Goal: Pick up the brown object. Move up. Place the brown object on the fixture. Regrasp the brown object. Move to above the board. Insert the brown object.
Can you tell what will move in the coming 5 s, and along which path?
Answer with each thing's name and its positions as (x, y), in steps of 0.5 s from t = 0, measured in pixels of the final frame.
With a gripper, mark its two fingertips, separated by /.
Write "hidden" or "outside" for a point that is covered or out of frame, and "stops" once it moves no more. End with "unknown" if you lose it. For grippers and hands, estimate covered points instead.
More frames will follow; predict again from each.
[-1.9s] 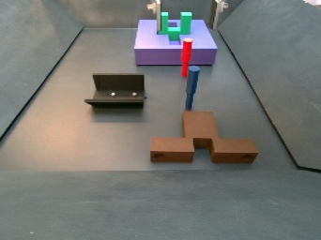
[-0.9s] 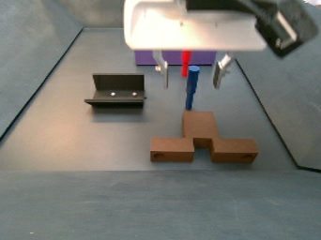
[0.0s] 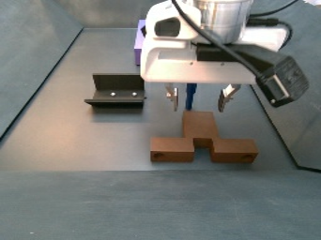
brown T-shaped block: (202, 139) (202, 139) (202, 139) (202, 139) (204, 139) (206, 140) (205, 140) (209, 137) (212, 121) (204, 96) (182, 61)
gripper: (175, 108)/(216, 109) (176, 116)/(217, 117) (178, 120)/(218, 121) (179, 124)/(219, 124) (190, 123)/(207, 124) (190, 124)/(208, 124) (190, 123)/(208, 124) (193, 121)/(211, 121) (196, 103)/(216, 103) (189, 80)/(210, 81) (170, 39)/(194, 41)

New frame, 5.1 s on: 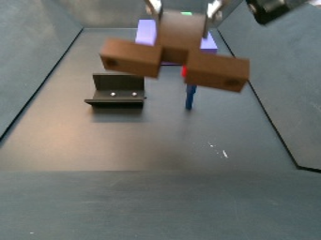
brown T-shaped block: (177, 53) (161, 40) (148, 31) (140, 27) (134, 29) (128, 37) (121, 45) (112, 61) (109, 72) (109, 79) (108, 82)
gripper: (168, 32)/(192, 35) (154, 11)/(179, 15) outside/(168, 3) outside outside (124, 6)/(145, 10) (115, 13)/(134, 16) (102, 33)/(120, 34) (101, 44)/(118, 46) (104, 51)/(121, 52) (101, 59)/(118, 60)

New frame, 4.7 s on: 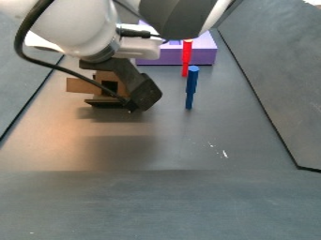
gripper: (103, 55)/(120, 56) (100, 59)/(116, 60) (90, 58)/(126, 61) (84, 46)/(122, 49) (76, 37)/(115, 41) (65, 37)/(104, 41) (54, 34)/(95, 38) (59, 36)/(98, 37) (82, 43)/(122, 40) (86, 45)/(126, 41) (84, 49)/(124, 49)

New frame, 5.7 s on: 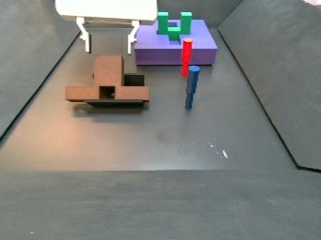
gripper: (89, 52)/(127, 54) (90, 55)/(128, 57) (90, 55)/(127, 57) (91, 56)/(128, 57) (91, 60)/(128, 60) (92, 64)/(128, 64) (94, 67)/(130, 67) (95, 69)/(131, 69) (95, 69)/(131, 69) (96, 69)/(132, 69) (107, 69)/(123, 69)

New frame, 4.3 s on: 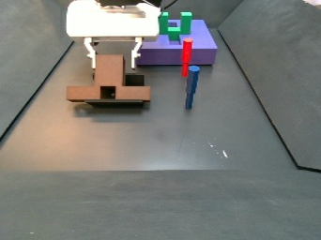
brown T-shaped block: (109, 83) (112, 82) (116, 81) (116, 79) (114, 76) hidden hidden hidden hidden hidden hidden
gripper: (96, 69)/(131, 68) (97, 70)/(132, 69) (107, 69)/(123, 69) (108, 68)/(124, 68) (109, 65)/(125, 65) (97, 23)/(116, 23) outside outside outside outside outside

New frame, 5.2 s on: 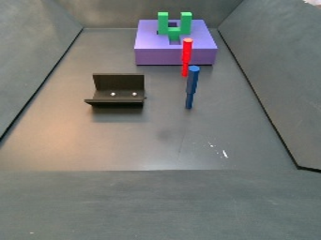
brown T-shaped block: hidden hidden hidden hidden hidden hidden hidden hidden (176, 13) (175, 22) (174, 24)
gripper: outside outside outside outside outside outside outside outside outside (172, 4)/(174, 8) (172, 5)/(173, 9)

